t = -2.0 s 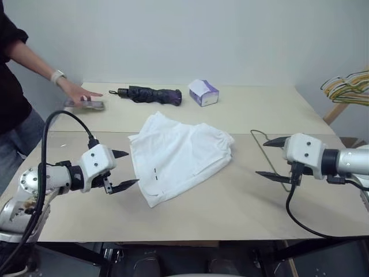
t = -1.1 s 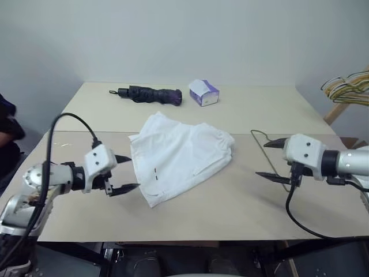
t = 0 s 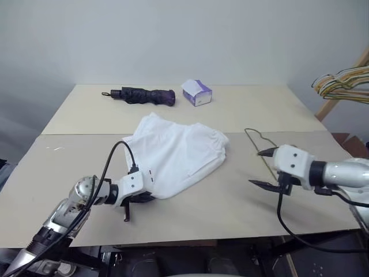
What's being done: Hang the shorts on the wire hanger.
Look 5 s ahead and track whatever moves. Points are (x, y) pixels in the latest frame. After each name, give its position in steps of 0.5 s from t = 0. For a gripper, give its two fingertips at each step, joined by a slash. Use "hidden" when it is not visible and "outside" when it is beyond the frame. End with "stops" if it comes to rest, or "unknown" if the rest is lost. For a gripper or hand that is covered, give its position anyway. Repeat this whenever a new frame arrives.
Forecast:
white shorts: (171, 154) (168, 150) (168, 149) (168, 149) (171, 170) (168, 181) (165, 187) (165, 189) (165, 189) (170, 186) (168, 188)
left gripper: (153, 196)/(156, 198) (133, 179)/(137, 182) (131, 176)/(135, 180) (130, 177)/(134, 181) (112, 207)/(116, 212) (109, 211)/(107, 228) (108, 207)/(99, 239) (129, 182)/(124, 215) (152, 170)/(150, 199) (153, 169)/(152, 198) (160, 162)/(161, 191)
right gripper: (257, 154)/(248, 181) (231, 147)/(229, 170) (213, 140)/(216, 162) (212, 148)/(214, 153) (229, 186)/(233, 191) (229, 184)/(234, 201) (228, 174)/(235, 205) (218, 157)/(214, 177) (210, 166)/(201, 174) (219, 148)/(206, 162) (262, 163)/(254, 166)

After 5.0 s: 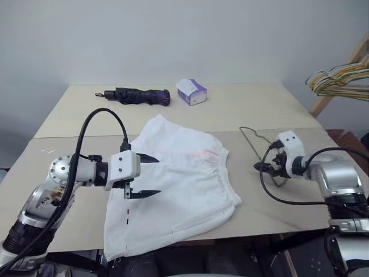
green wire hanger: (269, 153) (268, 153) (257, 149) (216, 108) (191, 102) (187, 107) (173, 100) (159, 77) (168, 76) (177, 78) (182, 76)
left gripper: (160, 162)/(161, 191) (164, 159)/(168, 188) (172, 137)/(186, 159) (185, 107)/(192, 112) (187, 100)/(191, 101) (188, 105)/(191, 107) (176, 100)/(178, 102) (153, 86)/(155, 89) (158, 85)/(160, 88) (165, 90)/(168, 95) (171, 94)/(174, 107)
right gripper: (262, 163)/(254, 166) (263, 168)/(258, 171) (259, 166)/(257, 170) (226, 142)/(223, 145) (211, 142)/(208, 144) (207, 146)/(204, 150) (219, 135)/(208, 155) (217, 149)/(216, 165) (196, 158)/(195, 174) (190, 154)/(189, 165) (188, 152)/(187, 156)

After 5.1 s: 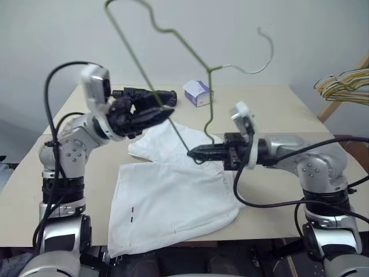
white shorts: (172, 187) (173, 187) (170, 187) (170, 187) (170, 187) (168, 187) (167, 187) (167, 186) (168, 184) (169, 181) (161, 179)
green wire hanger: (183, 75) (244, 113) (273, 188) (271, 188) (266, 186) (257, 179) (248, 172) (239, 166) (230, 152) (221, 135) (200, 129)
left gripper: (172, 95)/(175, 110) (164, 130)/(173, 149) (164, 149)/(172, 172) (164, 152)/(171, 175) (164, 152)/(172, 175) (168, 154)/(175, 177) (171, 156)/(179, 179) (170, 156)/(179, 179) (170, 156)/(179, 179) (165, 144)/(174, 169) (147, 104)/(153, 137)
right gripper: (188, 152)/(187, 154) (237, 170)/(236, 173) (276, 224)/(275, 226) (278, 225)/(276, 228) (280, 228)/(279, 230) (275, 219)/(274, 221) (268, 208)/(267, 211) (260, 203)/(259, 205) (247, 187)/(246, 189) (236, 169)/(235, 171) (221, 157)/(220, 160)

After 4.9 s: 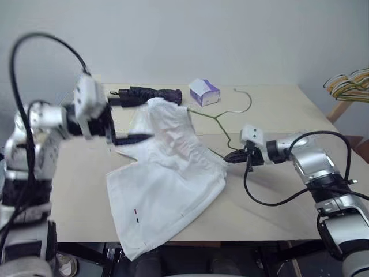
white shorts: (162, 178) (155, 186) (153, 187) (151, 188) (149, 186) (148, 184) (148, 183) (165, 176) (171, 174) (186, 159) (189, 159)
green wire hanger: (205, 128) (179, 133) (176, 134) (175, 135) (172, 128) (172, 122) (172, 117) (169, 124) (170, 127) (179, 115) (183, 117)
left gripper: (146, 101)/(155, 136) (151, 115)/(148, 141) (148, 127)/(152, 141) (146, 129)/(151, 138) (145, 123)/(150, 132) (145, 118)/(150, 126) (144, 115)/(150, 123) (138, 122)/(144, 129) (137, 124)/(142, 132) (147, 115)/(153, 122) (151, 117)/(157, 124)
right gripper: (224, 158)/(223, 160) (208, 156)/(207, 158) (208, 156)/(207, 159) (206, 149)/(205, 155) (238, 123)/(229, 138) (203, 170)/(199, 173) (203, 167)/(201, 170) (219, 148)/(217, 151) (224, 134)/(222, 136) (219, 115)/(217, 117) (216, 116)/(213, 120)

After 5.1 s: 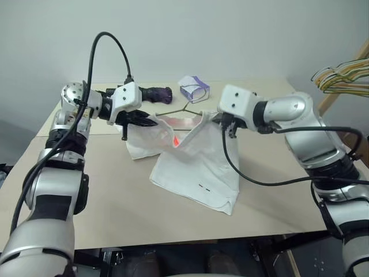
white shorts: (189, 159) (188, 160) (187, 161) (188, 161) (191, 159) (221, 151) (293, 140) (335, 156) (338, 158) (335, 161) (330, 165)
green wire hanger: (183, 117) (183, 119) (184, 120) (186, 120) (197, 118) (258, 107) (345, 94) hidden hidden hidden hidden
left gripper: (152, 117)/(158, 124) (152, 118)/(158, 126) (152, 119)/(159, 126) (155, 115)/(160, 125) (158, 104)/(162, 125) (153, 101)/(167, 123) (172, 105)/(183, 130) (175, 105)/(186, 130) (174, 102)/(185, 130) (173, 97)/(184, 127) (173, 99)/(183, 130)
right gripper: (215, 117)/(212, 121) (218, 117)/(211, 132) (212, 117)/(209, 129) (211, 128)/(208, 132) (221, 131)/(218, 134) (269, 130)/(268, 133) (334, 122)/(335, 127) outside outside outside outside

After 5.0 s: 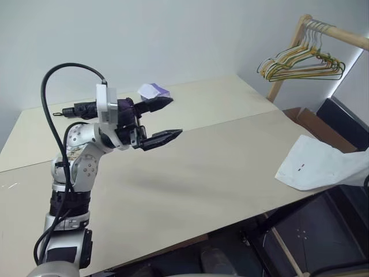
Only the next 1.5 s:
white shorts: (330, 165) (334, 173) (338, 183) (344, 188)
left gripper: (173, 99)/(183, 130) (163, 108)/(175, 135) (149, 118)/(165, 140) (142, 124)/(160, 145)
right gripper: outside outside (271, 78)/(240, 97) (253, 95)/(227, 119)

